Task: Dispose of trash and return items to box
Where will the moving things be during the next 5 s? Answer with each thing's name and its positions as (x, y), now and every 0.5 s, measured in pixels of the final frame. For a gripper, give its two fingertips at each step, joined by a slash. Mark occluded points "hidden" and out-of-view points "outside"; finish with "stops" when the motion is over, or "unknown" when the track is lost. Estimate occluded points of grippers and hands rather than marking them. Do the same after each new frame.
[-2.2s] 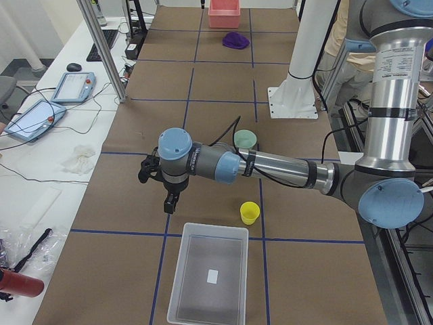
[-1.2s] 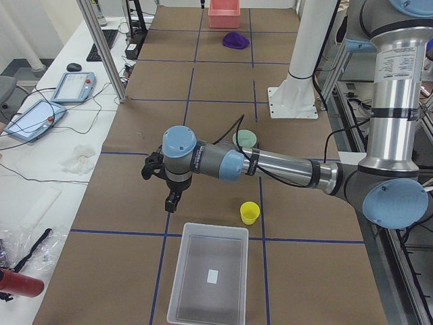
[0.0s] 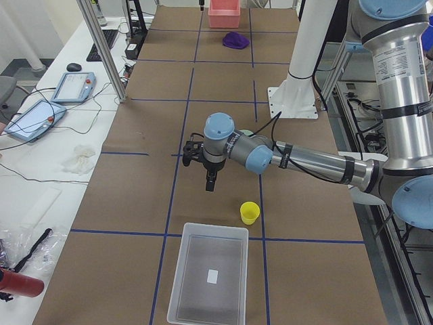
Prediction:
yellow cup: (250, 213) (250, 213) (250, 213) (250, 213) (250, 213) (250, 213) (249, 211) (245, 205) (241, 200) (225, 201) (176, 218)
robot's left gripper: (209, 189)/(213, 169) (233, 200)/(232, 180) (243, 205)/(240, 186) (250, 207)/(245, 188) (252, 211)/(247, 192) (250, 214)/(245, 196) (249, 215)/(245, 198) (246, 212)/(245, 205) (242, 199)/(242, 198) (230, 193)/(230, 192) (179, 213)/(179, 212)
robot's right gripper: (202, 11)/(201, 6) (203, 14)/(201, 9) (203, 15)/(201, 10) (203, 15)/(201, 10) (203, 16)/(201, 10) (203, 16)/(201, 11) (204, 17)/(201, 11) (204, 17)/(202, 12) (203, 18)/(202, 12) (203, 23)/(202, 18) (203, 30)/(203, 25)

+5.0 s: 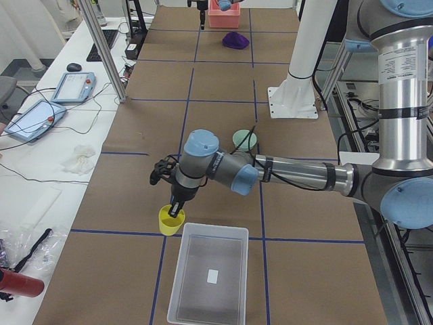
yellow cup: (171, 220) (183, 242) (195, 251) (206, 244) (214, 249) (218, 252) (223, 255) stops
robot's left gripper: (174, 217)/(175, 216) (179, 251)/(179, 250) (197, 244)/(198, 243) (209, 238)/(209, 237) (215, 242)/(215, 241) (224, 250)/(224, 249) (220, 252)/(223, 236) (205, 245)/(210, 227) (192, 218)/(196, 199) (186, 185)/(191, 167) (198, 167)/(201, 149)
robot's right gripper: (203, 30)/(203, 25) (204, 33)/(204, 28) (204, 34)/(204, 28) (204, 34)/(205, 29) (204, 34)/(205, 29) (205, 34)/(205, 29) (205, 34)/(205, 29) (205, 34)/(205, 29) (210, 37)/(210, 31) (227, 37)/(228, 32) (234, 38)/(235, 32)

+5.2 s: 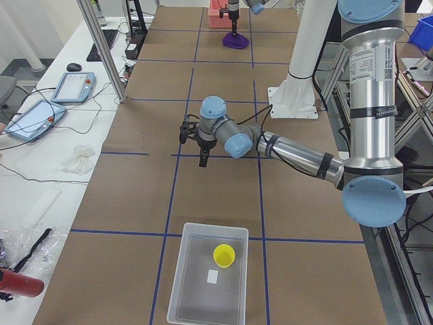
pale green bowl: hidden hidden (244, 140) (244, 140) (238, 138) (226, 132) (212, 131) (196, 154) (181, 226) (190, 261) (205, 287)
purple cloth: (235, 41) (235, 41) (233, 40) (225, 30) (221, 20) (221, 9) (223, 2) (228, 2) (227, 9) stops
robot's left gripper: (203, 165)/(206, 148) (219, 161)/(221, 144) (238, 153)/(238, 138) (244, 157)/(244, 144) (245, 152)/(245, 150) (237, 141)/(237, 141) (202, 146)/(202, 145) (174, 175)/(175, 174) (160, 238)/(160, 238) (178, 286)/(179, 285) (197, 306)/(197, 305)
robot's right gripper: (235, 39)/(235, 33) (235, 41)/(235, 38) (232, 38)/(232, 37) (224, 28)/(224, 28) (218, 14)/(218, 14) (217, 4)/(217, 4) outside outside outside outside outside

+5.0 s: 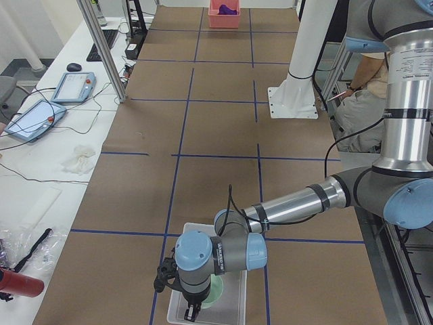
pale green bowl: (206, 290) (204, 294) (202, 297) (200, 301) stops
robot's left gripper: (197, 308)/(198, 307) (200, 305)/(200, 304) (198, 310)/(201, 300) (182, 304)/(192, 276) (160, 234)/(171, 209) (167, 192)/(176, 170) (180, 204)/(190, 184) (175, 217)/(184, 196) (175, 217)/(184, 195) (178, 215)/(186, 193) (178, 212)/(186, 190)
robot's right gripper: outside outside outside outside outside (204, 4)/outside (204, 7)/(204, 2) (206, 10)/(205, 5) stops

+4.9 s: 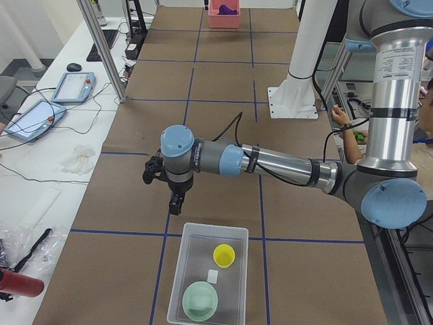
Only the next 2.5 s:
robot's left gripper: (178, 212)/(186, 190) (176, 212)/(185, 190) (175, 215)/(184, 193) (173, 220)/(182, 198) (174, 224)/(183, 201) (174, 224)/(183, 202)

